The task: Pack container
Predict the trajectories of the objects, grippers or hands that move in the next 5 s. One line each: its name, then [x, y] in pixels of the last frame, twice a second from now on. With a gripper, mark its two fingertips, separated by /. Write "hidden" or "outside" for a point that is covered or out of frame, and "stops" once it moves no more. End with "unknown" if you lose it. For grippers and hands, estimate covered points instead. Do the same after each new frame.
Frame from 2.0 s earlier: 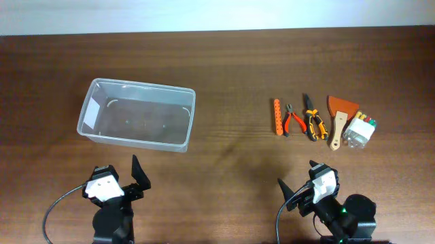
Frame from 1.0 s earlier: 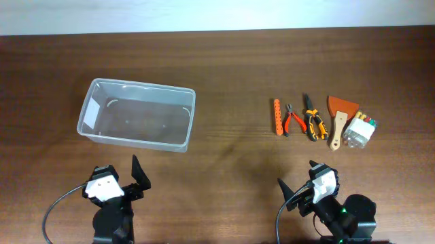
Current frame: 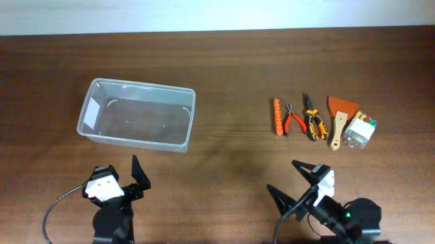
clear plastic bin: [137, 115] [137, 115] [137, 115] [137, 115] [142, 115] [169, 119] [204, 119] [200, 120] stops
robot's right gripper: [270, 185]/[294, 163] [288, 156]/[317, 140] [251, 68]/[282, 58] [183, 101]/[212, 99] [184, 123]/[201, 124] [221, 126]/[231, 125] [251, 121]/[264, 120] [253, 83]/[287, 86] [337, 81]/[371, 92] [348, 112]/[376, 127] [343, 117]/[369, 132]

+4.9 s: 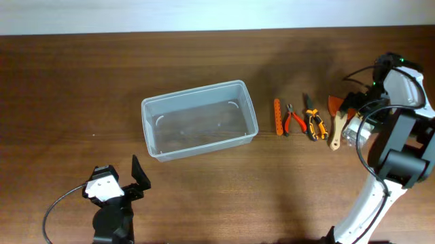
clear pack of colored screwdrivers: [359, 129] [358, 129] [361, 132] [359, 135] [290, 109] [233, 101] [219, 122] [217, 129] stops
robot's right gripper: [343, 117]/[370, 131] [342, 118]/[369, 133] [354, 127]/[377, 146] [350, 132]/[365, 143] [321, 74]/[341, 81] [206, 106]/[216, 93] [215, 126]/[223, 108] [236, 83]/[263, 59] [335, 79]/[368, 88] [326, 106]/[355, 116] [321, 115]/[350, 125]

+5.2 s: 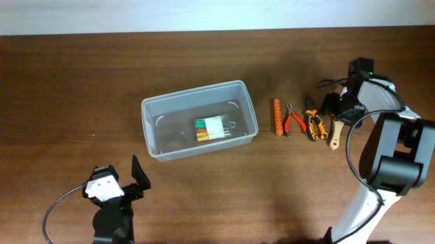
orange scraper with wooden handle: [341, 120] [339, 118] [339, 118] [339, 118] [339, 118] [339, 118] [339, 118] [339, 118] [340, 121] [341, 129] [341, 130]
robot's right gripper: [324, 115]/[345, 123] [329, 123]/[341, 127] [315, 58]/[315, 58] [210, 107]/[210, 107] [213, 120]/[213, 120] [274, 71]/[275, 70] [333, 81]/[347, 85] [324, 109]/[345, 116] [328, 113]/[345, 119] [328, 117]/[350, 126] [329, 119]/[352, 129]

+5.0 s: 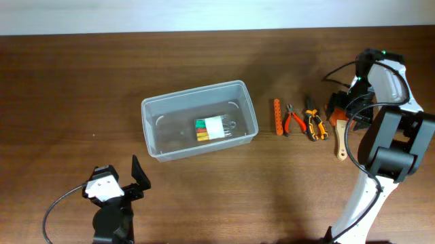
orange scraper with wooden handle: [341, 130] [341, 130] [341, 124] [342, 110] [302, 106] [223, 118] [197, 114] stops
robot's right gripper: [328, 119]/[352, 129] [328, 120]/[351, 128] [333, 125]/[343, 128] [336, 122]/[342, 124] [290, 66]/[298, 65] [205, 125]/[205, 116] [199, 118]/[193, 89] [215, 82]/[232, 46] [309, 81]/[343, 82] [319, 120]/[343, 123] [316, 134]/[335, 136]

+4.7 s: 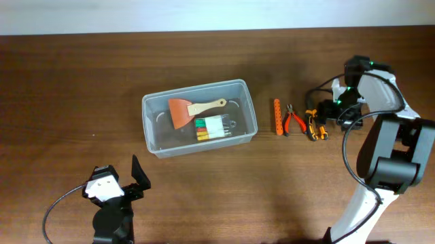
clear plastic bin: [200, 118] [200, 118] [200, 118] [200, 118] [199, 117] [196, 111] [194, 106] stops
clear pack of colored screwdrivers: [214, 127] [214, 127] [214, 127] [214, 127] [214, 127] [211, 122] [211, 115] stops
orange scraper with wooden handle: [195, 111] [195, 111] [195, 111] [195, 111] [195, 110] [194, 102] [194, 97] [193, 99] stops
yellow and black long-nose pliers: [315, 119] [316, 119] [317, 97] [231, 102] [199, 125] [189, 122] [193, 119] [198, 122] stops
robot's right gripper: [317, 127]/[340, 130] [324, 135]/[327, 135] [327, 123]/[329, 124] [253, 76]/[255, 74] [213, 118]/[213, 115] [203, 112]/[203, 110] [200, 99]/[200, 99] [206, 86]/[206, 86] [283, 89]/[297, 87] [300, 116]/[315, 116] [305, 134]/[309, 134]

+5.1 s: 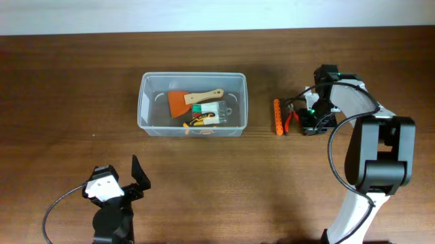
small red cutting pliers: [294, 120] [272, 86] [231, 74] [216, 97] [219, 100] stops
orange socket holder strip: [278, 117] [278, 117] [278, 117] [278, 117] [278, 117] [278, 117] [279, 120] [281, 105] [265, 93] [222, 92] [204, 91]
robot's right gripper: [306, 134]/[307, 134] [312, 100]/[312, 100] [242, 80]/[242, 80] [229, 105]/[236, 97] [248, 81]/[276, 66] [276, 100]/[299, 103] [276, 119]/[290, 120] [280, 126]/[282, 126] [262, 69]/[264, 68] [201, 95]/[203, 93] [204, 101]/[212, 72]

